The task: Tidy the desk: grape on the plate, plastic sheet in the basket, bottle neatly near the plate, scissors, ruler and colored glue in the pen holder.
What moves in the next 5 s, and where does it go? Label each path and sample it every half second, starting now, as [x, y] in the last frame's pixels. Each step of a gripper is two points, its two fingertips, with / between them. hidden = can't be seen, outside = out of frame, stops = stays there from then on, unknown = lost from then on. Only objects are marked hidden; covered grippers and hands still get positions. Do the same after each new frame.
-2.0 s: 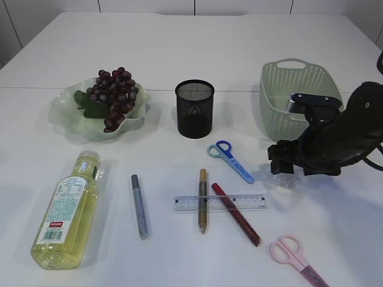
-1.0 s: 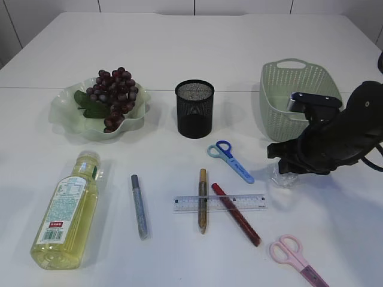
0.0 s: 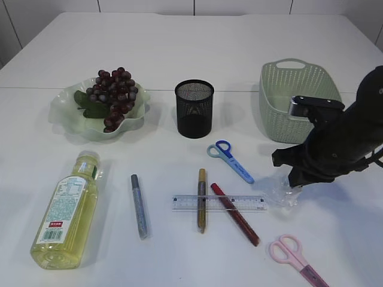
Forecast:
crumpled clear plastic sheet: [282, 193] [292, 170] [297, 90] [309, 66] [307, 73] [304, 84] [304, 97] [304, 106] stops
robot's left gripper: outside outside outside outside outside outside outside outside outside outside/[41, 152] [45, 172]/[83, 170]
robot's right gripper: [292, 182]/[293, 182] [299, 161]/[300, 161] [306, 82]/[306, 82] [323, 47]/[324, 47] [314, 59]/[315, 59] [305, 72]/[315, 72] [296, 67]/[322, 67] [307, 63]/[337, 63] [296, 57]/[325, 60] [311, 48]/[344, 55] [337, 59]/[374, 68]

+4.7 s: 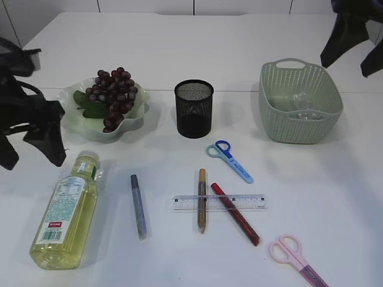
bottle of yellow liquid: [68, 215] [68, 215] [68, 215] [67, 215] [65, 216] [62, 218] [51, 207] [14, 155] [12, 147] [9, 118] [21, 122]
robot's left gripper: [22, 162]/[62, 160] [59, 177]/[95, 176] [60, 197]/[96, 197] [65, 205]/[100, 205] [70, 208]/[99, 208] [71, 207]/[97, 207] [58, 210]/[85, 209] [11, 146]/[42, 147] [2, 135]/[31, 137] outside/[24, 100] [10, 99]/[38, 103]
robot's right gripper: [324, 59]/[360, 67] [340, 54]/[377, 63] [340, 53]/[377, 62] [340, 53]/[377, 62] stops

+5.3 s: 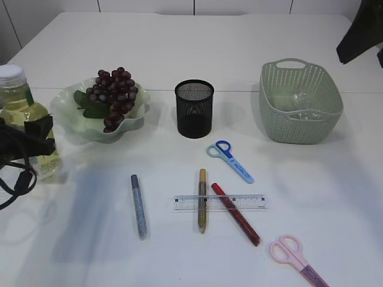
bottle of yellow liquid: [29, 127] [48, 123] [51, 123] [49, 124] [49, 124] [50, 124] stops
robot's left gripper: [30, 117]/[55, 121] [51, 110]/[75, 114] [54, 112]/[77, 116] [52, 115]/[75, 118] [51, 115]/[76, 118] [47, 115]/[76, 118] [47, 115]/[76, 118] [48, 112]/[80, 116] [43, 111]/[75, 115] [34, 90]/[67, 94] [20, 65]/[56, 69]
robot's right gripper: [342, 55]/[378, 59] [344, 56]/[380, 59] [344, 56]/[380, 59] [344, 56]/[380, 59] [344, 55]/[380, 59] [342, 55]/[378, 59] [343, 53]/[378, 57] [353, 40]/outside [363, 27]/outside [367, 22]/outside [368, 22]/outside

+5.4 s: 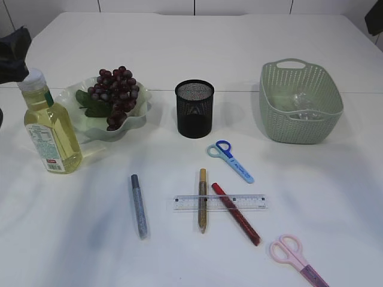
robot's left gripper: outside/[34, 36] outside/[13, 55] outside outside outside outside outside outside outside outside outside
robot's right gripper: [372, 24]/outside [372, 24]/outside [367, 22]/outside [370, 52]/outside [354, 165]/outside [346, 184]/[381, 176] [317, 220]/[350, 205] [314, 247]/[346, 232] [300, 265]/[329, 248] [296, 272]/[323, 255] [290, 267]/[317, 249]

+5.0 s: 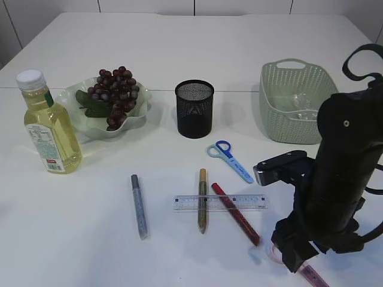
robot's right gripper: [290, 266]/[317, 249] [290, 270]/[314, 251] [293, 278]/[316, 260] [293, 280]/[316, 262] [293, 280]/[316, 262] [294, 281]/[317, 263] [294, 282]/[317, 263] [296, 281]/[318, 264] [302, 278]/[315, 267] [303, 275]/[312, 267] [303, 274]/[311, 267]

